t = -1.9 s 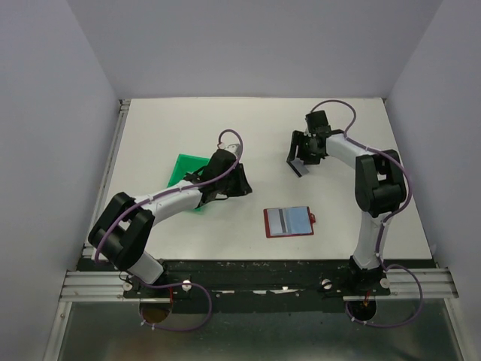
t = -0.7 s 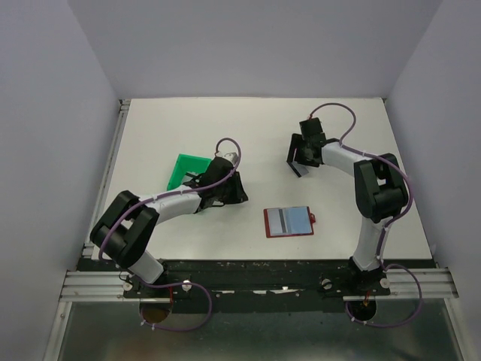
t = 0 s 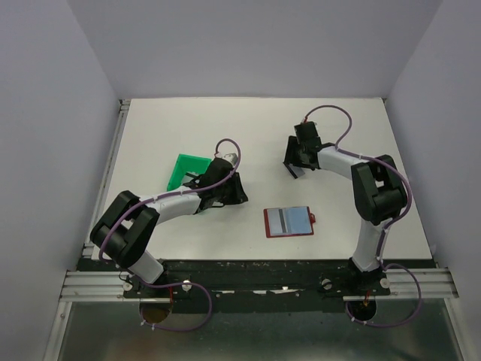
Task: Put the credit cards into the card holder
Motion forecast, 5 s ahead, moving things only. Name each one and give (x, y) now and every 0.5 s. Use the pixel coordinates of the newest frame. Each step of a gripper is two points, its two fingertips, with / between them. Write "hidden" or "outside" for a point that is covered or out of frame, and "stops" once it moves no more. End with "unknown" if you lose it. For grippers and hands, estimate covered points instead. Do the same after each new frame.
grey credit card with black stripe: (294, 168) (282, 174) (271, 180) (267, 190) (265, 197) (265, 197) (264, 198) (259, 206) (248, 218) (238, 224) (235, 224)
robot's left gripper: (244, 198)/(247, 198) (244, 198)/(247, 198) (243, 199)/(245, 199) (232, 192)/(235, 192) (229, 193)/(232, 193) (228, 194)/(231, 193) (228, 194)/(231, 194) (228, 195)/(231, 194) (228, 196)/(230, 196) (224, 204)/(227, 204) (229, 211)/(232, 211)
robot's right gripper: (286, 162)/(299, 164) (271, 167)/(285, 169) (259, 174)/(273, 175) (247, 184)/(260, 183) (243, 192)/(257, 190) (263, 173)/(277, 174) (260, 183)/(274, 184) (255, 194)/(269, 195) (245, 207)/(259, 206) (238, 228)/(251, 225) (239, 233)/(253, 230)

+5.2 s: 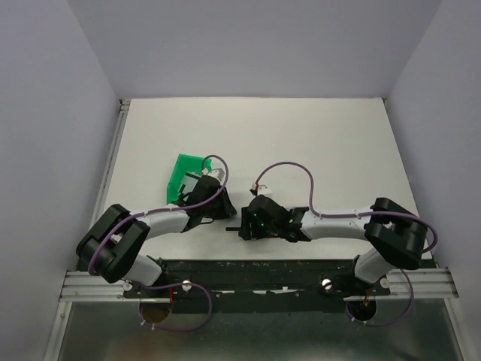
grey credit card with black stripe: (235, 224) (237, 234) (237, 245) (240, 250) (240, 250) (240, 254) (239, 257) (235, 258) stops
robot's left gripper: (234, 211)/(236, 211) (241, 224)/(244, 224) (239, 235)/(241, 235) (241, 239)/(244, 239) (247, 238)/(250, 238) (250, 243)/(252, 243) (248, 249)/(250, 249) (242, 251)/(245, 252) (228, 240)/(232, 240) (215, 238)/(228, 237) (219, 236)/(225, 235)
robot's right gripper: (240, 233)/(253, 231) (240, 235)/(253, 233) (241, 245)/(254, 241) (250, 251)/(263, 248) (262, 248)/(276, 246) (265, 248)/(279, 246) (266, 249)/(280, 247) (264, 248)/(281, 246) (244, 251)/(263, 253) (248, 246)/(264, 248) (245, 260)/(257, 263)

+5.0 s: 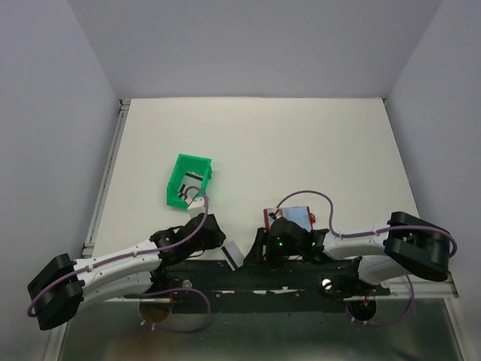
grey credit card with black stripe: (233, 256) (233, 256) (232, 258) (232, 257) (236, 249) (243, 231) (246, 225) (245, 227) (245, 226) (247, 223) (252, 226)
robot's left gripper: (220, 236)/(225, 235) (226, 240)/(227, 240) (229, 242)/(229, 242) (228, 243)/(228, 243) (219, 234)/(225, 233) (223, 229)/(230, 228) (231, 223)/(236, 222) (235, 224)/(240, 223) (242, 224)/(242, 224) (245, 222)/(245, 222) (250, 225)/(250, 225)
robot's right gripper: (245, 260)/(257, 263) (235, 260)/(244, 265) (235, 260)/(240, 263) (236, 259)/(236, 259) (241, 254)/(241, 254) (251, 229)/(251, 229) (253, 231)/(253, 231) (252, 232)/(252, 232) (251, 232)/(251, 232) (253, 228)/(254, 228) (252, 227)/(253, 227)

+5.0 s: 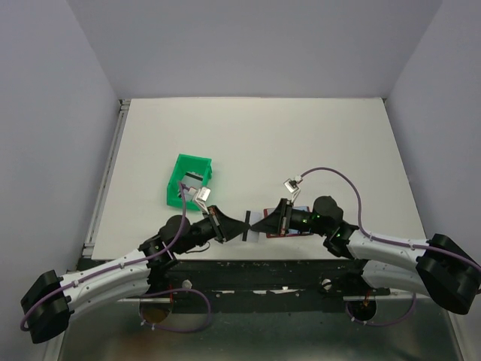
grey credit card with black stripe: (252, 226) (252, 227) (278, 222) (305, 216) (315, 216) (310, 212) (307, 210) (306, 210) (305, 210) (302, 212) (300, 212)
robot's left gripper: (250, 225)/(250, 225) (249, 224)/(249, 224) (247, 224)/(247, 224) (240, 221)/(249, 220) (247, 219)/(256, 218) (248, 220)/(257, 220) (253, 223)/(261, 223) (258, 223)/(265, 223) (260, 226)/(266, 226) stops
robot's right gripper: (252, 227)/(253, 227) (253, 226)/(253, 226) (253, 224)/(253, 224) (303, 210)/(303, 210) (323, 211)/(323, 211) (308, 206)/(308, 206) (311, 210)/(311, 210) (313, 211)/(313, 211) (308, 210)/(308, 210) (305, 210)/(305, 210) (302, 210)/(302, 210)

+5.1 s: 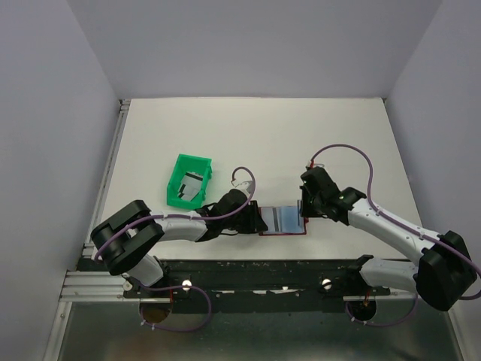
grey credit card with black stripe: (300, 212) (298, 211) (296, 211) (295, 210) (294, 208) (292, 207) stops
robot's left gripper: (262, 227)/(267, 227) (263, 227)/(268, 227) (263, 228)/(268, 228) (263, 228)/(268, 228) (265, 227)/(270, 227) (270, 224)/(275, 224) (275, 220)/(279, 220) stops
robot's right gripper: (302, 210)/(302, 210) (299, 209)/(299, 209) (296, 208)/(296, 208) (296, 207)/(296, 207) (300, 200)/(300, 200) (292, 206)/(292, 206) (295, 204)/(295, 204) (292, 201)/(292, 201) stops

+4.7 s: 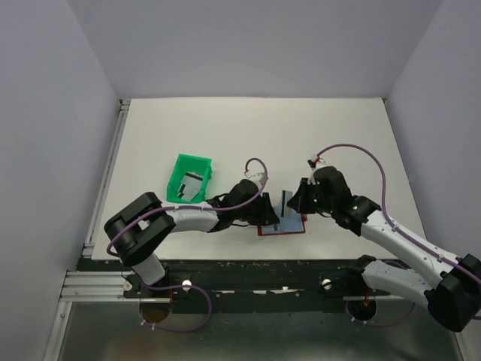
grey credit card with black stripe: (287, 204) (294, 206) (305, 210) (304, 210) (304, 209) (303, 209) (300, 210) (298, 209) (296, 208) (297, 205) (299, 201)
robot's right gripper: (289, 203)/(289, 203) (296, 201)/(296, 201) (306, 208)/(306, 208) (305, 208)/(305, 208) (306, 206)/(306, 206) (305, 207)/(305, 207) (303, 208)/(303, 208) (300, 208)/(300, 208) (297, 207)/(297, 207) (295, 206)/(295, 206) (299, 204)/(299, 204)

